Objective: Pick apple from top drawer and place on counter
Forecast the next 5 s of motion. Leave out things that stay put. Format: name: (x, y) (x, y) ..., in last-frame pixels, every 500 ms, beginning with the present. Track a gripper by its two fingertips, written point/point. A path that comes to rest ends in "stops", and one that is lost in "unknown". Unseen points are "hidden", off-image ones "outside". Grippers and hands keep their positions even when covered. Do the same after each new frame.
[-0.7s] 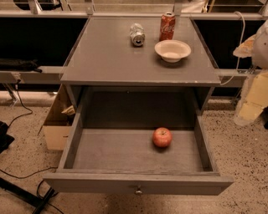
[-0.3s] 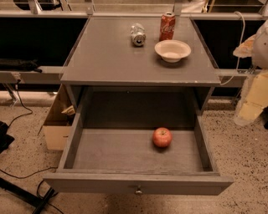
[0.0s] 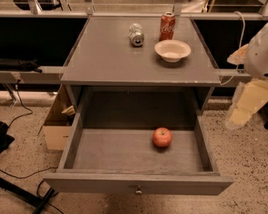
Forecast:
red apple: (162, 138) (162, 138) (162, 138) (162, 138) (162, 138) (162, 138) (162, 138) (161, 132) (160, 112) (148, 79) (127, 66)
robot gripper: (231, 126)/(228, 60) (204, 145)/(203, 84) (184, 145)/(186, 92) (171, 142)/(175, 95) (163, 148)/(165, 105) (161, 149)/(162, 115) (159, 150)/(159, 124) (157, 145)/(156, 124) (157, 127)/(154, 104) (146, 95)/(144, 68) (125, 79)/(124, 55)

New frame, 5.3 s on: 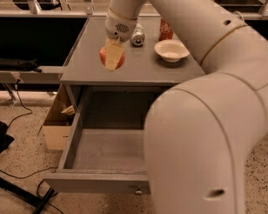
red apple: (112, 57) (99, 42) (97, 42) (98, 48) (96, 54) (95, 59) (95, 61) (94, 61) (92, 62) (89, 62) (87, 63)
robot gripper: (110, 69)/(110, 47) (94, 53)/(96, 34) (90, 52)/(92, 35) (90, 57)/(92, 43) (89, 63)/(91, 48) (88, 69)/(90, 53) (88, 71)/(90, 54) (87, 76)/(90, 54) (86, 79)/(91, 54) (92, 67)/(99, 44) (98, 54)/(108, 34)

